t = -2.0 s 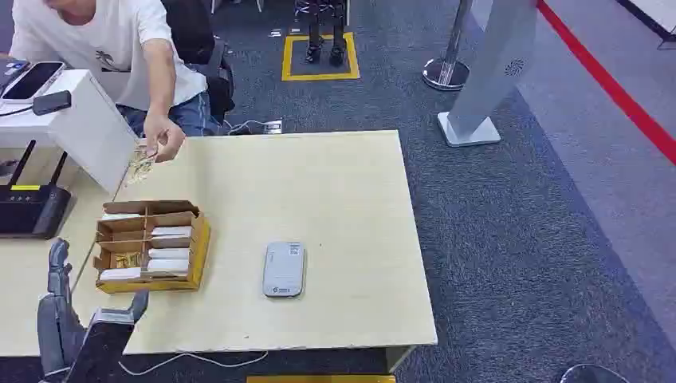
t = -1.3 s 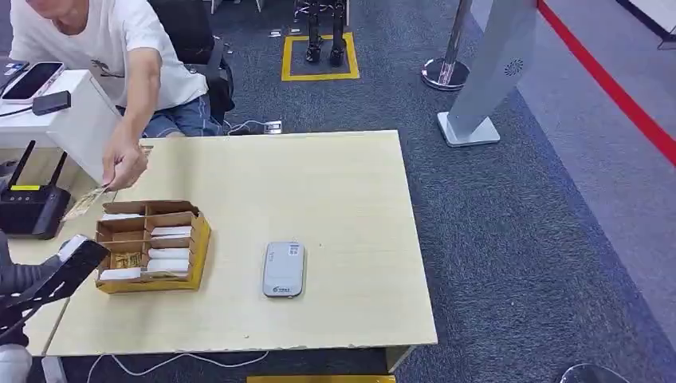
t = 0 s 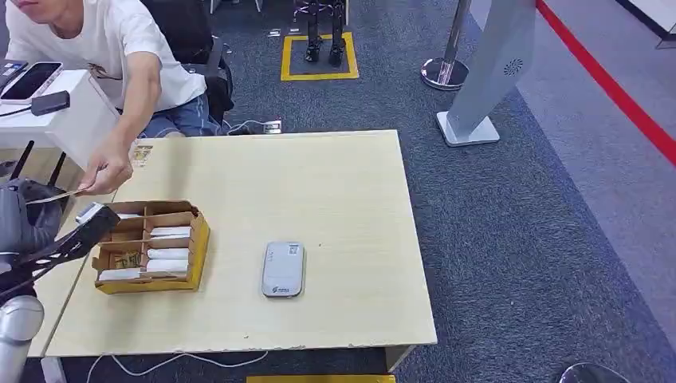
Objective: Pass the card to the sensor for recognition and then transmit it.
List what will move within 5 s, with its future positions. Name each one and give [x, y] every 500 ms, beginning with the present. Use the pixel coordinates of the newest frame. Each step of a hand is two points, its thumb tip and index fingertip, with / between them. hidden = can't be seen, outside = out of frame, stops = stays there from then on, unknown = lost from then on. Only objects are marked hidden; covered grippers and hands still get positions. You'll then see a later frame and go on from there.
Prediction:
pale yellow printed card: [55, 197] [105, 205] [156, 214] [200, 224] [219, 238] [239, 252] [269, 259] [293, 266] [293, 275] [291, 280] [278, 274]
grey card reader: [283, 269] [283, 269] [283, 269] [283, 269] [283, 269] [283, 269] [283, 269] [282, 269] [278, 268] [272, 267] [260, 267]
left robot hand: [55, 203]/[53, 191] [102, 213]/[101, 200] [149, 224]/[149, 209] [191, 234]/[192, 219] [211, 246]/[212, 232] [231, 258]/[231, 245] [261, 264]/[262, 251] [285, 271]/[286, 258] [286, 280]/[288, 265] [285, 285]/[286, 270] [274, 279]/[274, 264]
human hand on the right: [81, 187]/[83, 194] [104, 173]/[104, 180] [127, 158]/[125, 167] [144, 146]/[142, 156] stops

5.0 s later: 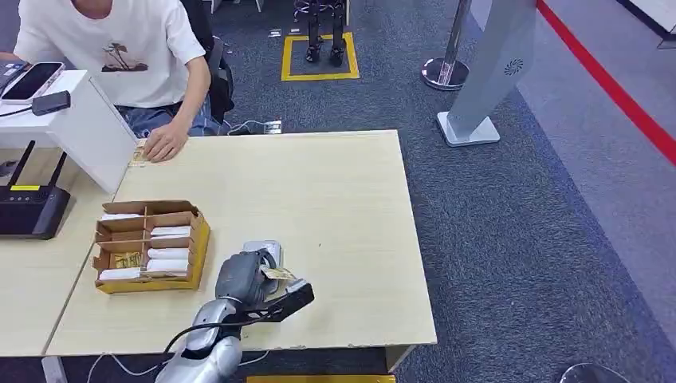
pale yellow printed card: [278, 274] [210, 226] [119, 187] [72, 174] [85, 171] [130, 158] [140, 156] stops
grey card reader: [260, 267] [260, 267] [260, 267] [260, 267] [260, 267] [260, 267] [260, 267] [270, 269] [285, 273] stops
left robot hand: [274, 279]/[274, 264] [203, 233]/[203, 218] [112, 196]/[111, 179] [64, 184]/[63, 168] [80, 182]/[71, 166] [101, 188]/[61, 137] [132, 228]/[110, 159] [143, 268]/[146, 191] [127, 291]/[135, 217] [116, 310]/[125, 238] [119, 318]/[125, 247]
human hand on the right: [146, 145]/[144, 156] [146, 142]/[144, 153] [133, 145]/[131, 163] [95, 162]/[99, 173] [95, 164]/[103, 170] [130, 143]/[135, 152] [191, 185]/[207, 187] [244, 233]/[273, 229] [260, 249]/[300, 246] [224, 195]/[253, 195] [181, 106]/[187, 113]

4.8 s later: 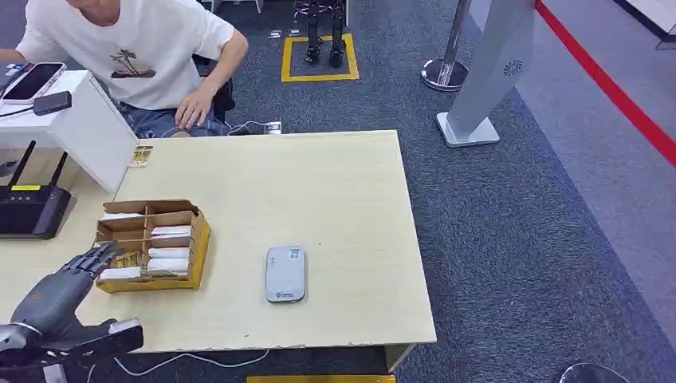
golden brown card: [162, 274] [162, 274] [162, 274] [162, 274] [162, 274] [162, 274] [162, 274] [162, 274] [161, 276] [159, 275] [142, 236]
left robot hand: [113, 322]/[124, 250] [127, 313]/[128, 244] [137, 307]/[133, 239] [142, 303]/[139, 237] [144, 301]/[142, 236] [145, 300]/[142, 236] [149, 302]/[145, 239] [156, 300]/[152, 250] [153, 289]/[155, 266] [151, 278]/[152, 268] [134, 240]/[133, 230]
human hand on the right: [177, 121]/[183, 128] [187, 83]/[193, 90] [192, 60]/[199, 67] outside outside outside outside outside outside outside outside

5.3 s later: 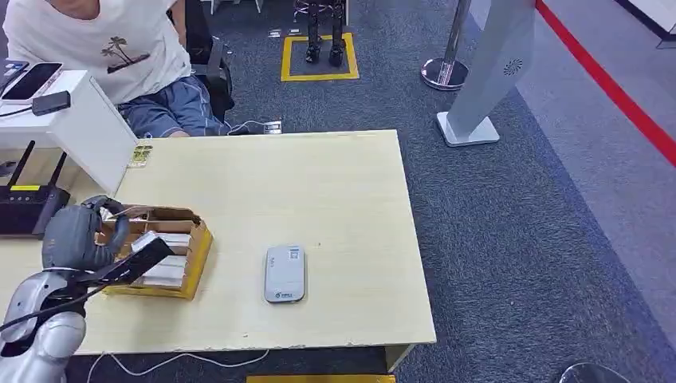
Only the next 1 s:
golden brown card: [131, 213] [78, 159] [81, 148]
left robot hand: [124, 217]/[121, 207] [70, 164]/[69, 154] [77, 153]/[74, 143]
human hand on the right: outside [111, 114]/[131, 133] [99, 142]/[99, 150]

